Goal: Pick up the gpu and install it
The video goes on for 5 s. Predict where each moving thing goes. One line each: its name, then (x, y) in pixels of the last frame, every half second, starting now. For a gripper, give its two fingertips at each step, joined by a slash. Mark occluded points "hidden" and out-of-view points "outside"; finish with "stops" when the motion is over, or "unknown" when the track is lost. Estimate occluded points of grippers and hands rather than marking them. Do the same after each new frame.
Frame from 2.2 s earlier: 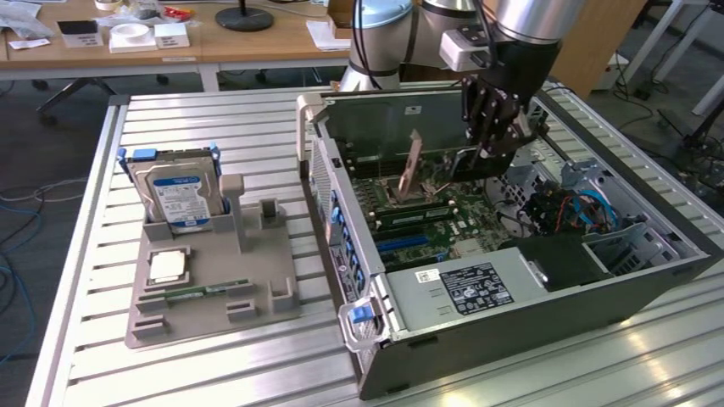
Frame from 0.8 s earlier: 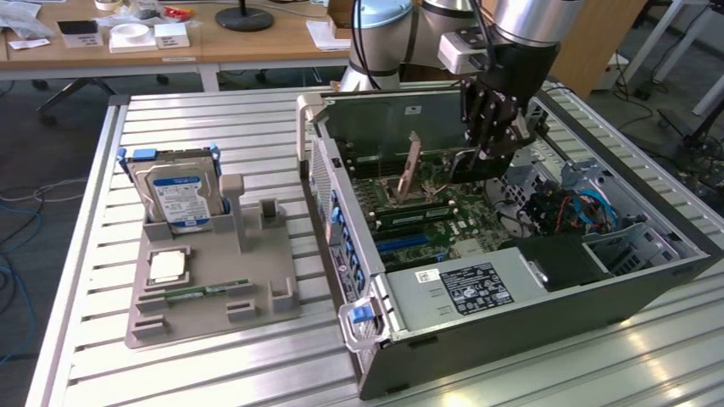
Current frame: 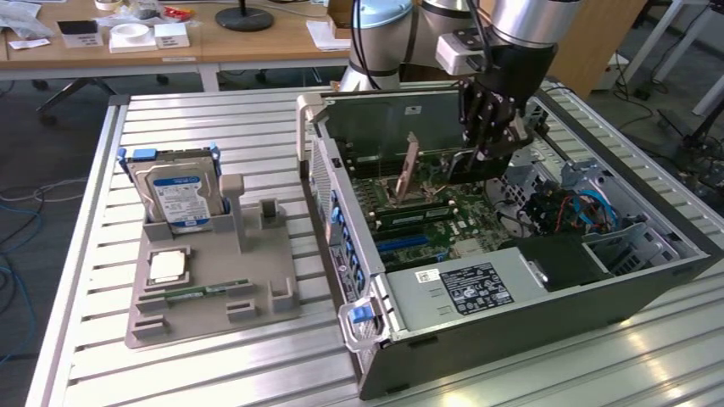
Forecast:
graphics card with metal bracket: (452, 167) (452, 167) (452, 168) (454, 171) (454, 173) (453, 174) (451, 175) (449, 175) (448, 176) (447, 178) (446, 182)
gripper: (467, 158)/(473, 166) (467, 158)/(472, 166) (466, 159)/(472, 168) (467, 162)/(473, 170) (467, 164)/(473, 173) (467, 165)/(473, 173) (466, 165)/(471, 174) (463, 166)/(468, 174) (462, 166)/(468, 174) (461, 169)/(466, 178) (459, 172)/(465, 181)

